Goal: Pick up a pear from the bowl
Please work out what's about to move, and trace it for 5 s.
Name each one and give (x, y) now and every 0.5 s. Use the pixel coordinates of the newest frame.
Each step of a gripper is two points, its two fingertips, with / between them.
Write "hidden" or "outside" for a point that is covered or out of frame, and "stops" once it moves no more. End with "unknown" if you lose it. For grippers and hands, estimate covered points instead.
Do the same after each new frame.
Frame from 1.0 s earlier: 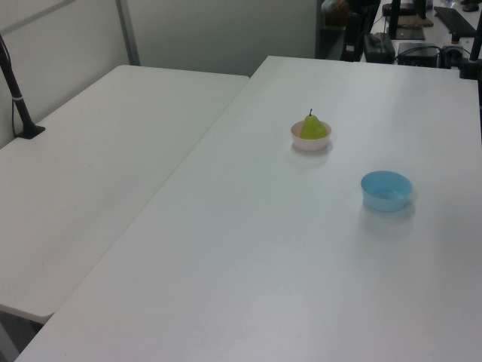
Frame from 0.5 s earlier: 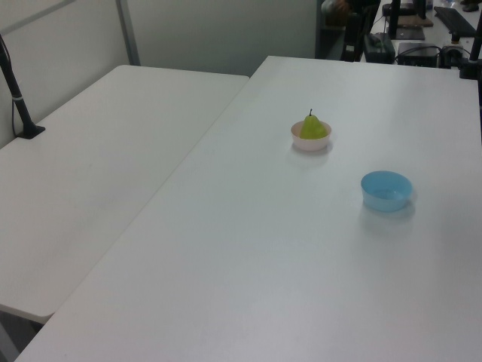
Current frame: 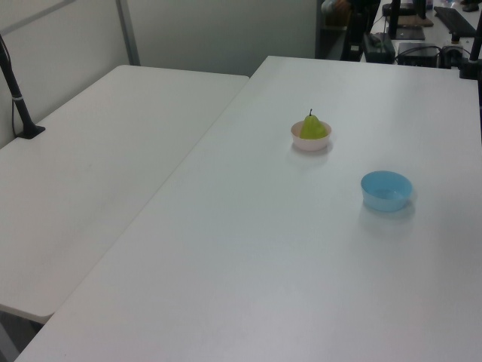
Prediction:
green pear: (313, 130) (313, 130) (313, 130) (313, 130) (313, 130) (314, 129) (316, 118) (325, 84) (339, 64) (348, 69) (344, 85)
gripper: (357, 49)/(353, 61) (353, 57)/(353, 69) (325, 86)/(322, 101) (319, 109)/(313, 124) (315, 124)/(311, 137) (315, 128)/(312, 138) (317, 116)/(313, 127) (328, 78)/(324, 88) (340, 57)/(337, 66) (359, 57)/(358, 66) (342, 86)/(340, 95)

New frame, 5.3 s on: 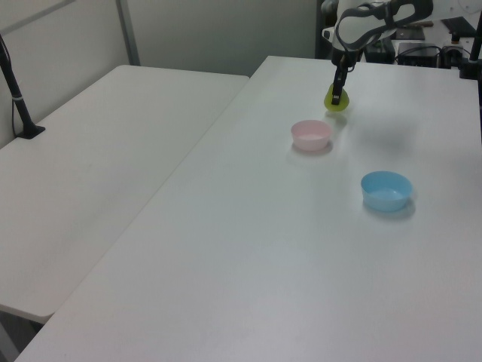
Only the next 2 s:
gripper: (338, 96)/(336, 104) (337, 100)/(334, 108) (335, 77)/(331, 90) (346, 40)/(338, 50) (361, 47)/(354, 58)

